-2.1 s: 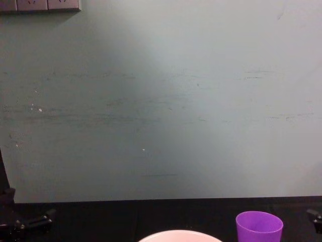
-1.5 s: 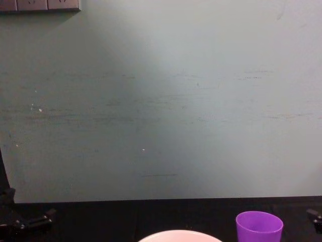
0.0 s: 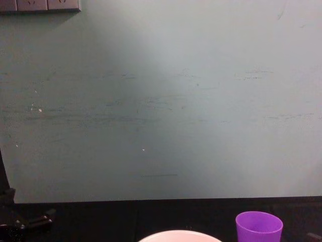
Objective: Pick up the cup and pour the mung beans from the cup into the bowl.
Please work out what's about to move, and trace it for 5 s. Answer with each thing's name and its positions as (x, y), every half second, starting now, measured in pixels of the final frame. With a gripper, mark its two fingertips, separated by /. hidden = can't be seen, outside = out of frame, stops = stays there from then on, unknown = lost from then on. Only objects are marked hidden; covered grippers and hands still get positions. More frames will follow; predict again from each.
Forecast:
purple plastic cup: (259, 233) (259, 233) (258, 232) (257, 232) (257, 232) (258, 219) (259, 188) (261, 158) (263, 125) (265, 112) (265, 113)
robot's right gripper: outside/(309, 241) outside/(279, 225) (234, 239)/(268, 220) (228, 234)/(262, 217) (228, 234)/(262, 217) (231, 232)/(258, 218) (233, 218)/(259, 205) (234, 163)/(259, 150) (237, 109)/(263, 100) (238, 101)/(264, 92) (238, 102)/(264, 93)

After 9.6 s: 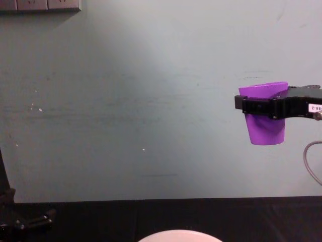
purple plastic cup: (265, 113) (265, 113) (265, 113) (265, 113) (265, 113) (265, 113) (259, 116) (244, 128) (231, 149) (223, 168) (221, 183)
robot's right gripper: (238, 103)/(264, 94) (238, 103)/(264, 94) (238, 103)/(264, 94) (238, 103)/(264, 94) (238, 103)/(264, 94) (238, 103)/(264, 94) (236, 102)/(262, 93) (218, 121)/(242, 108) (208, 156)/(227, 129) (208, 184)/(217, 147) (211, 200)/(211, 158)

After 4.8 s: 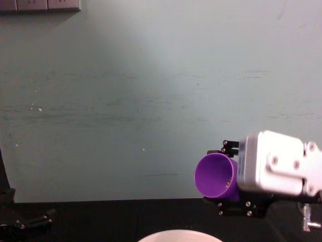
purple plastic cup: (220, 178) (222, 191) (220, 205) (220, 203) (220, 200) (219, 198) (219, 192) (218, 187) (218, 187) (241, 162) (260, 190)
mung beans: (231, 185) (230, 199) (225, 213) (221, 216) (217, 218) (213, 220) hidden hidden hidden hidden hidden
robot's right gripper: (209, 197)/(212, 156) (215, 208)/(211, 167) (214, 222)/(206, 182) (215, 216)/(204, 179) (212, 213)/(199, 177) (212, 214)/(198, 179) (212, 212)/(194, 180) (211, 204)/(191, 177) (212, 199)/(202, 162) (223, 179)/(234, 140) (234, 185)/(256, 164)

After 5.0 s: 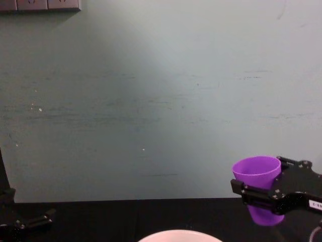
purple plastic cup: (260, 190) (260, 196) (261, 190) (266, 211) (264, 223) (265, 230) (267, 233) (270, 236) (266, 237) (265, 237) (268, 238)
robot's right gripper: (234, 185)/(256, 164) (235, 190)/(257, 171) (235, 180)/(256, 165) (241, 198)/(261, 186) (235, 225)/(254, 207) (242, 232)/(261, 215) (243, 236)/(262, 218) outside/(265, 228) outside/(260, 231) outside/(263, 228) outside/(265, 226)

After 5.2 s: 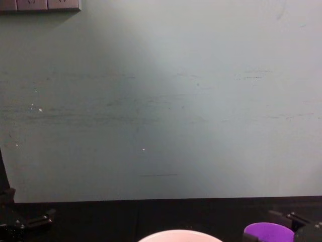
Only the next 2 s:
robot's right gripper: (244, 241)/(268, 217) (259, 205)/(285, 187) (317, 173)/outside outside outside

